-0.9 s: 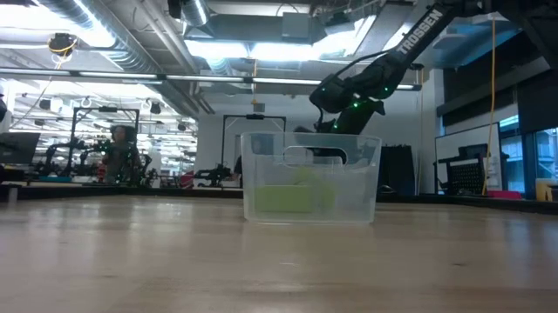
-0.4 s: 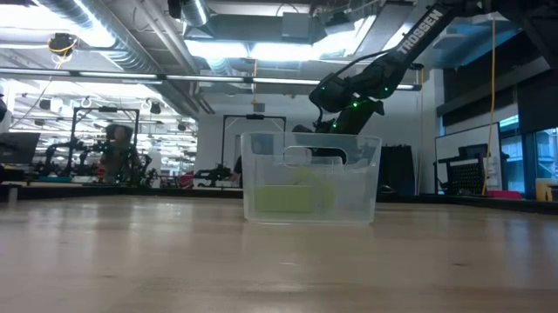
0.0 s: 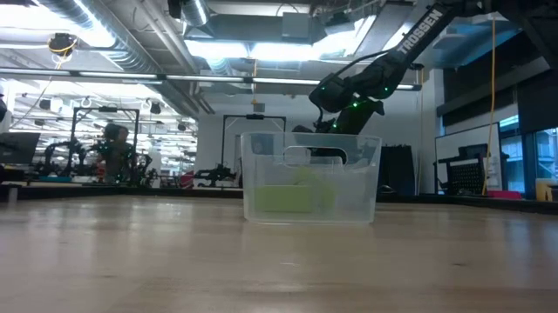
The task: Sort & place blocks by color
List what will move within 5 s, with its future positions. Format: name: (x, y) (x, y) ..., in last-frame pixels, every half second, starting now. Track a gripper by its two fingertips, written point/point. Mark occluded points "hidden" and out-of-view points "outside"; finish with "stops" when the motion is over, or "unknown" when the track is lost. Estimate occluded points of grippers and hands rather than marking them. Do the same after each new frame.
robot's left gripper: outside outside outside outside outside outside outside (151, 10)/(151, 10) (147, 36)/(147, 36) (139, 78)/(139, 78) (140, 79)/(139, 77)
robot's right gripper: (308, 178)/(316, 181) (301, 160)/(318, 168) (316, 36)/(318, 56) outside outside outside outside outside outside outside outside

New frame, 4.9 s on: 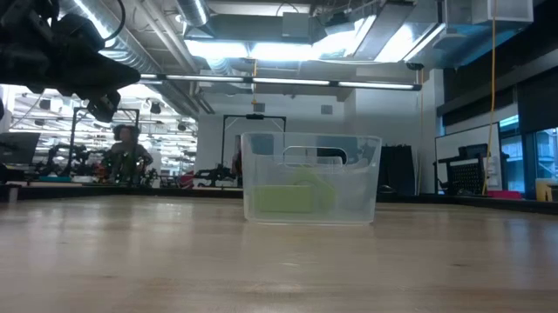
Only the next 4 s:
robot's right gripper: outside outside outside (456, 19)/(456, 19) (454, 70)/(454, 70) (450, 74)/(448, 76) stops

